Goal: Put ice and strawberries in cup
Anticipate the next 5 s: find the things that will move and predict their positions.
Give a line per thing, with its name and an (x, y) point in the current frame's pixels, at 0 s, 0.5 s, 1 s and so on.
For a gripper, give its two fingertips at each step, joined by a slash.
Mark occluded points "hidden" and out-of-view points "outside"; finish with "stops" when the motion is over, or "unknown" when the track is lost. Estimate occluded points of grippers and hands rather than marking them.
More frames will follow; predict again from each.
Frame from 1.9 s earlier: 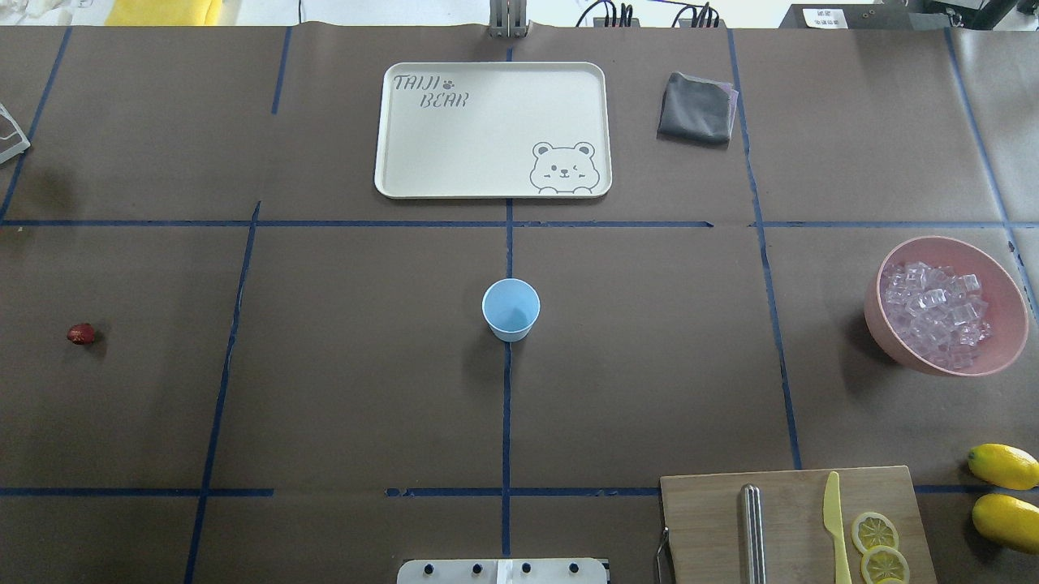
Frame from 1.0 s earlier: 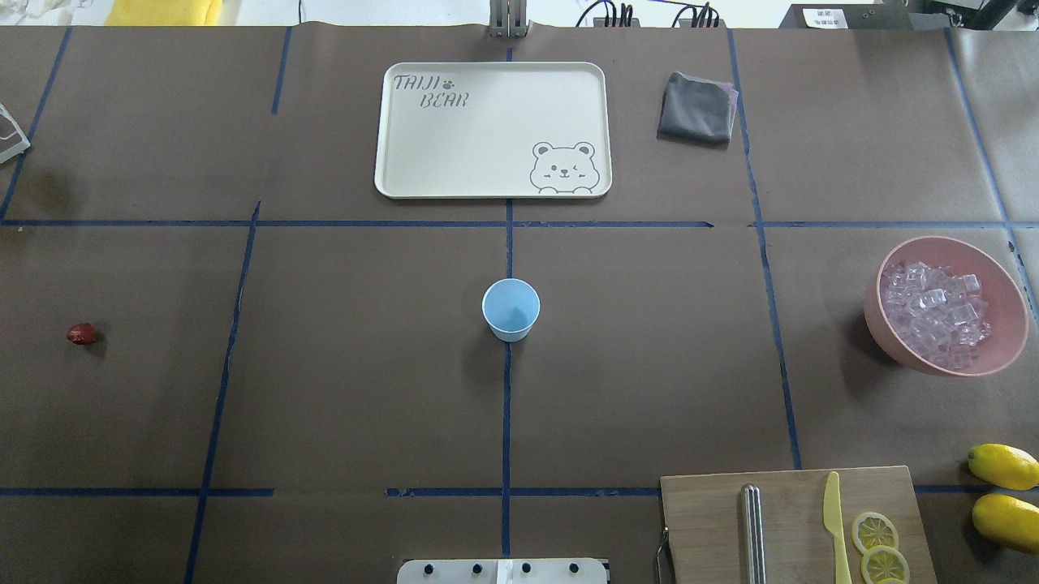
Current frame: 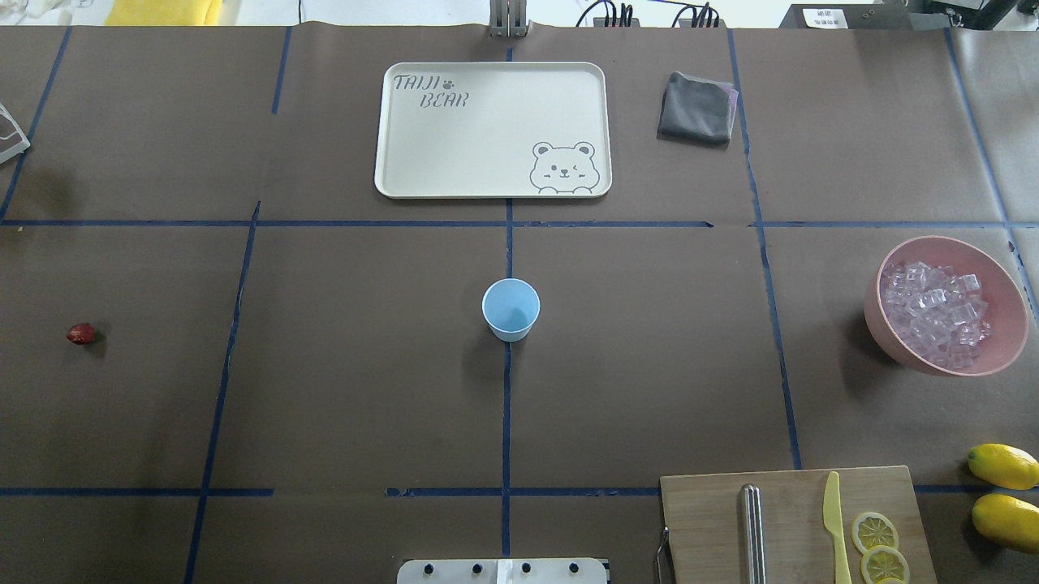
robot's right gripper: outside (1013, 189)/outside (955, 226)/(1006, 222) (953, 268)/(996, 263) (951, 281)/(990, 274) (949, 283)/(987, 277) (951, 288)/(988, 282) (954, 291)/(986, 286) (951, 293)/(978, 288) stops

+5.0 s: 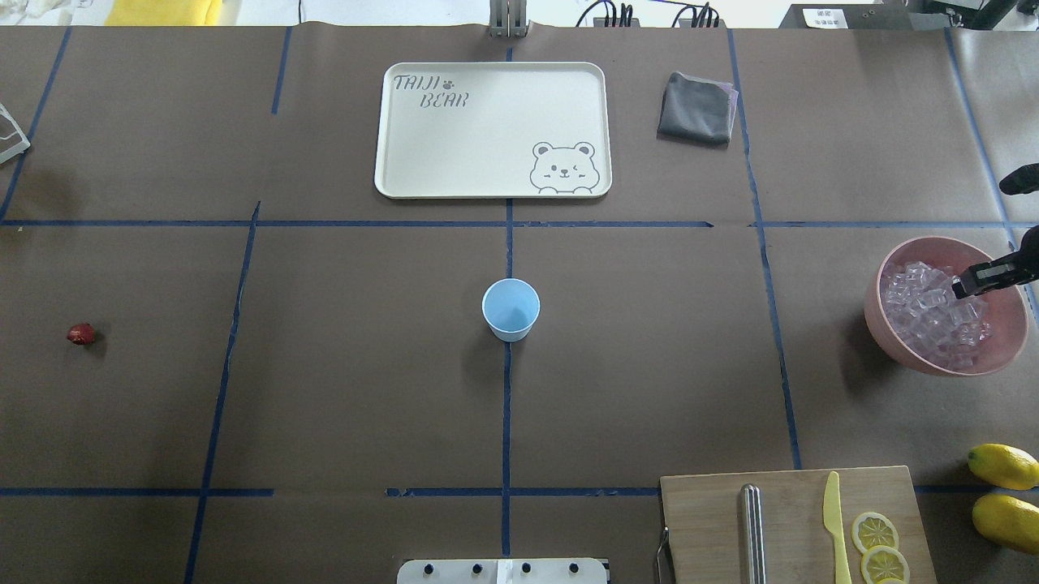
clear ice cube: (961, 287) (995, 265) (888, 255) (765, 246) (642, 236) (589, 252) (547, 271) (510, 289) (508, 298) (508, 320) (508, 320)
robot's right gripper: (958, 291)/(972, 288) (991, 270)/(1006, 268) (965, 227)/(981, 225) (800, 202)/(819, 197) (627, 237)/(646, 233) (524, 266)/(542, 264) (500, 286)/(517, 284) (501, 293)/(517, 291) (496, 294)/(521, 290) (496, 294)/(523, 290) (482, 263)/(551, 256)

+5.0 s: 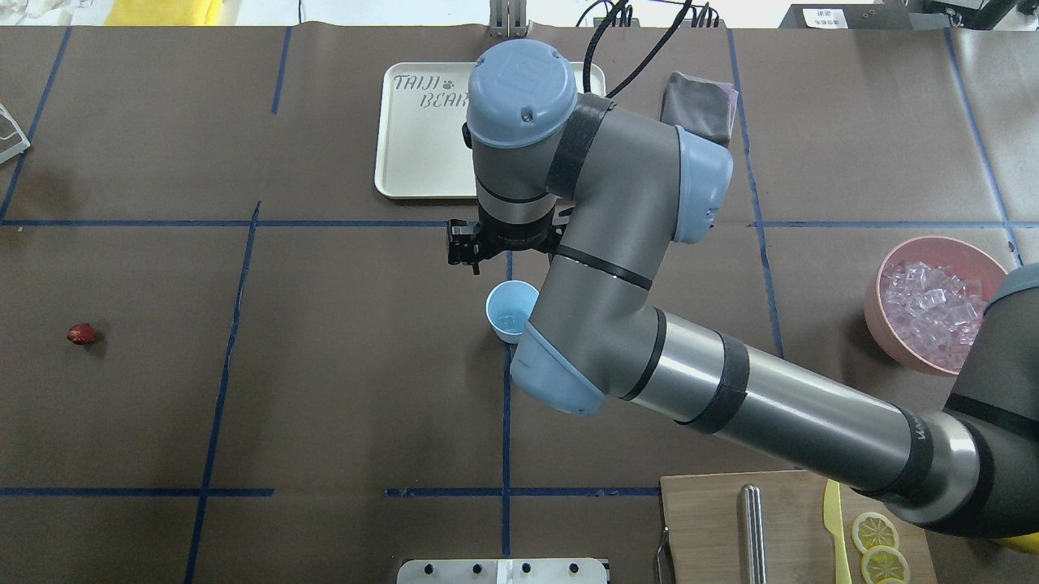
robot's right gripper: (481, 266)/(549, 259) (547, 208)/(625, 203) (732, 208)/(808, 191) (908, 222)/(975, 196) (980, 268)/(1037, 240) (950, 289)/(1007, 265) (931, 304)/(988, 279) (931, 319)/(987, 294) (933, 329)/(989, 304) (936, 331)/(984, 309) (939, 330)/(981, 311)

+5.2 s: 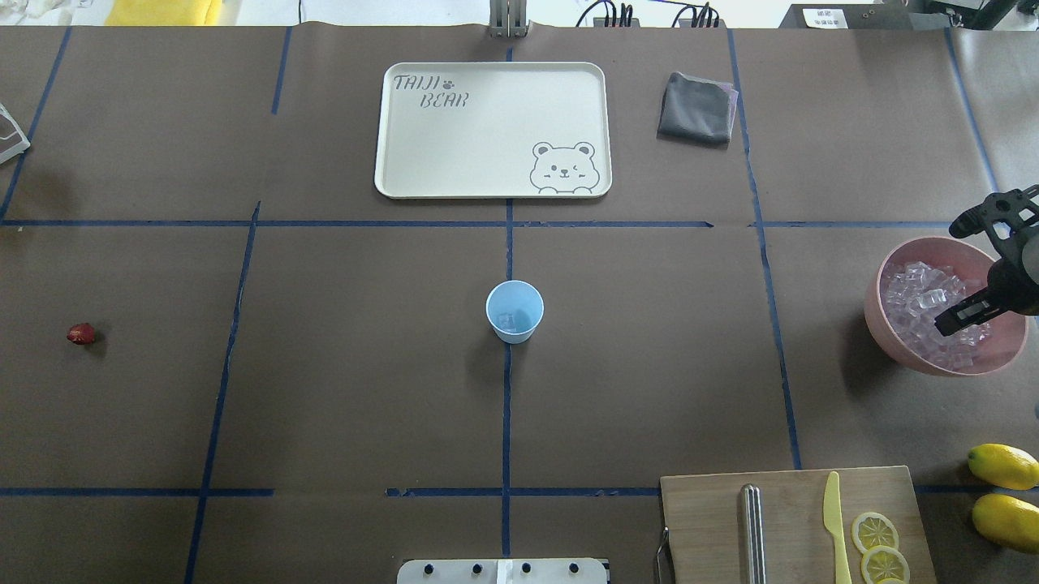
clear ice cube: (948, 326) (948, 326) (950, 324) (960, 323) (984, 320) (999, 291) (951, 245) (829, 217) (705, 235) (605, 257) (520, 275)
robot's right gripper: (941, 329)/(976, 312) (941, 326)/(973, 312) (943, 325)/(971, 312) (954, 322)/(967, 316) (978, 324)/(992, 318) (1012, 296)/(1027, 291) (949, 235)/(965, 230) (821, 209)/(838, 205) (693, 231)/(712, 229) (573, 255)/(592, 254) (510, 277)/(527, 275)

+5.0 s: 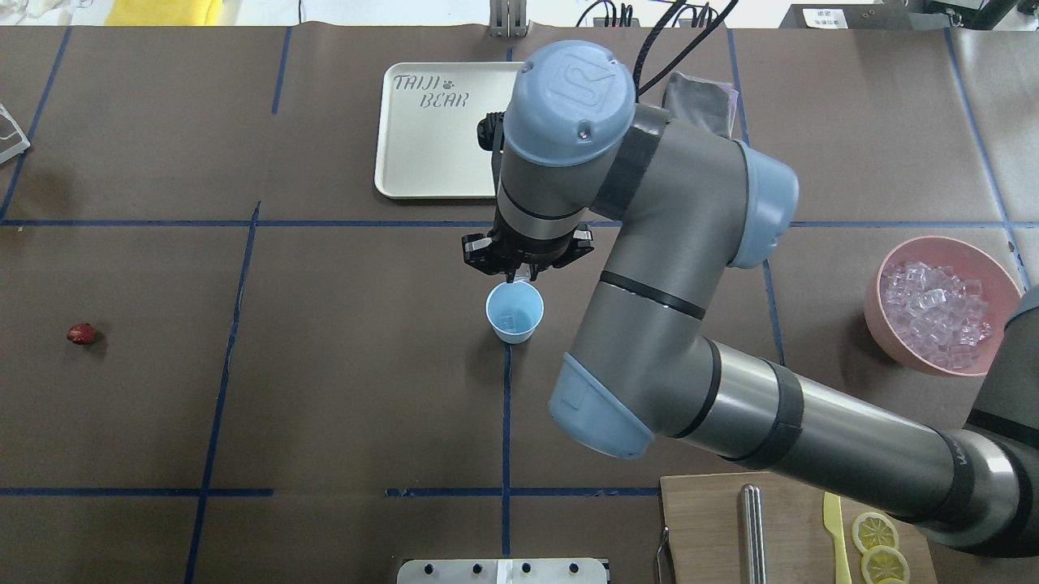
clear ice cube: (521, 274) (510, 281) (513, 284) (514, 289) (515, 293) (519, 316) stops
robot's right gripper: (512, 275)/(529, 273) (500, 281)/(516, 279) (504, 284)/(519, 282) (504, 291)/(520, 289) (505, 295)/(522, 293) (491, 296)/(537, 289) (487, 280)/(556, 273) (604, 223)/(678, 211) (758, 212)/(823, 188) (860, 228)/(917, 200) (899, 243)/(951, 217)

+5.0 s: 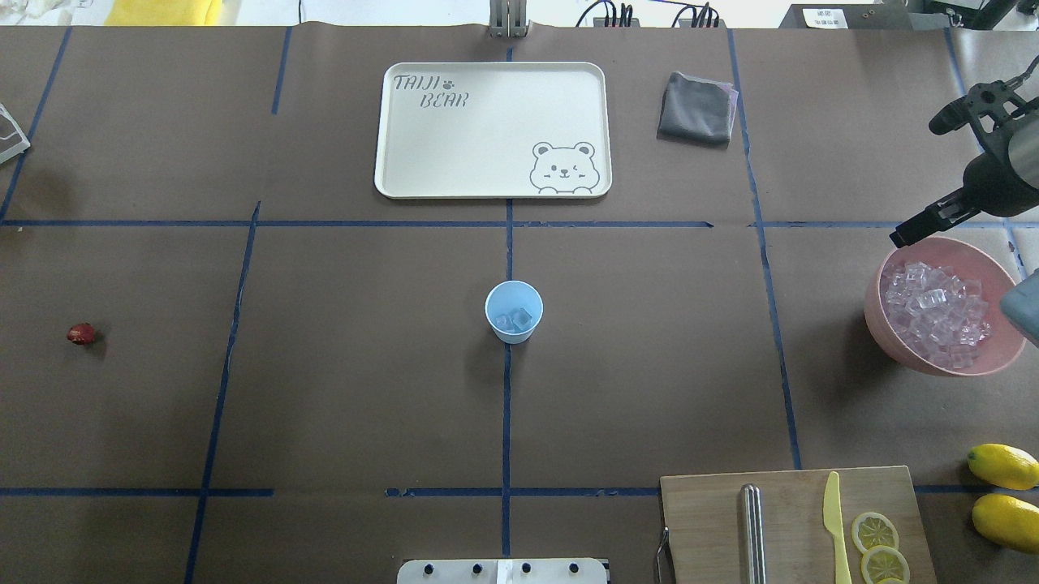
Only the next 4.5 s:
clear ice cube: (920, 303) (920, 303) (920, 303) (920, 303) (920, 303) (925, 300) (933, 294) (941, 288) (891, 266) (747, 264)
robot's left gripper: outside outside outside outside outside outside outside outside outside outside/(2, 285)
robot's right gripper: (896, 241)/(948, 215) (921, 271)/(974, 247) (909, 297)/(960, 273) (910, 309)/(957, 287) (911, 310)/(955, 289) (916, 307)/(942, 295) (922, 304)/(935, 298) (939, 298)/(953, 292) (896, 264)/(911, 258) (723, 266)/(741, 263)

